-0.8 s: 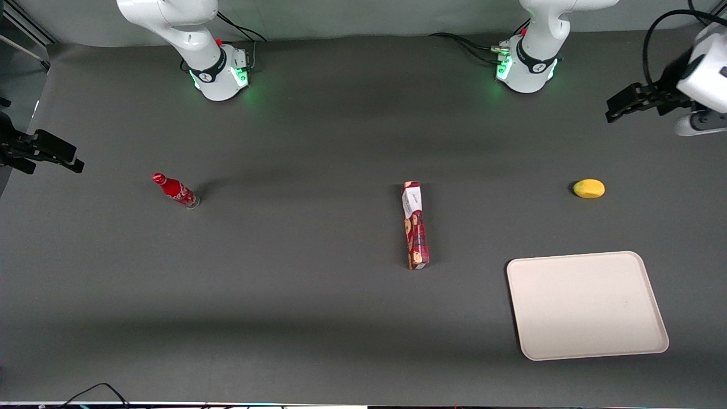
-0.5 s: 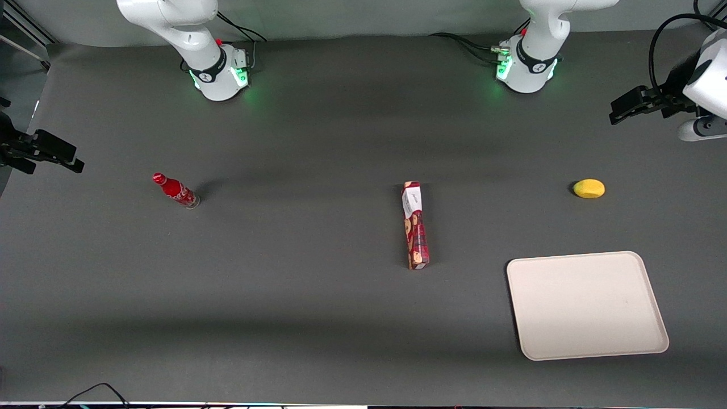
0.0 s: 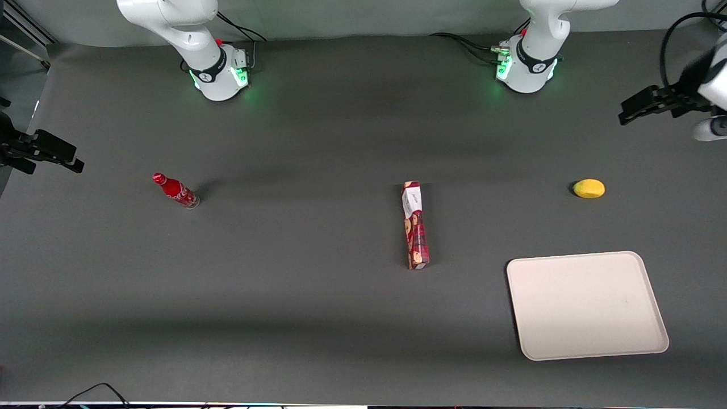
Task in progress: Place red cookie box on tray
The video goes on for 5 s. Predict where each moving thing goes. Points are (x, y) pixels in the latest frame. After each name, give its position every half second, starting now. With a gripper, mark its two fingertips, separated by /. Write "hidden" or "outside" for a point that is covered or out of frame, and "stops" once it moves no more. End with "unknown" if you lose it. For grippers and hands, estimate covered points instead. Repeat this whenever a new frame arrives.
red cookie box: (416, 225) (416, 225) (416, 225) (416, 225) (416, 225) (410, 228) (407, 236) (448, 226) (565, 203) (640, 233) (667, 267)
gripper: (619, 122)/(668, 115) (626, 121)/(674, 115) (520, 146)/(564, 138) (427, 218)/(459, 207) (399, 237)/(428, 227) (399, 249)/(423, 241) (414, 254)/(422, 250) (456, 253)/(464, 248) (571, 228)/(582, 224) (676, 249)/(689, 248) (665, 290)/(676, 291)

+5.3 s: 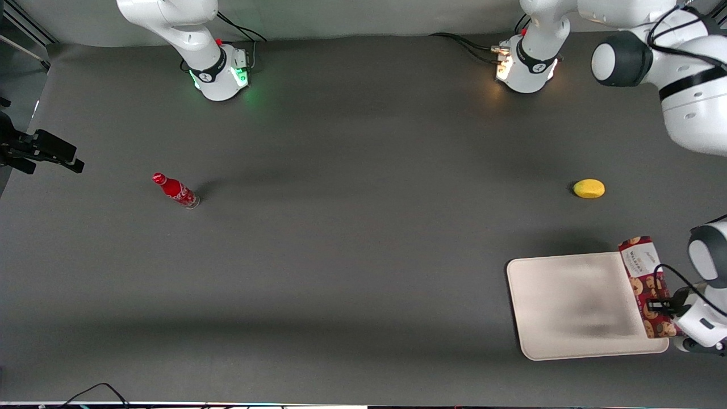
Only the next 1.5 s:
gripper: (652, 308)/(662, 308) (644, 313)/(660, 314) (671, 292)/(715, 293) (698, 206)/outside

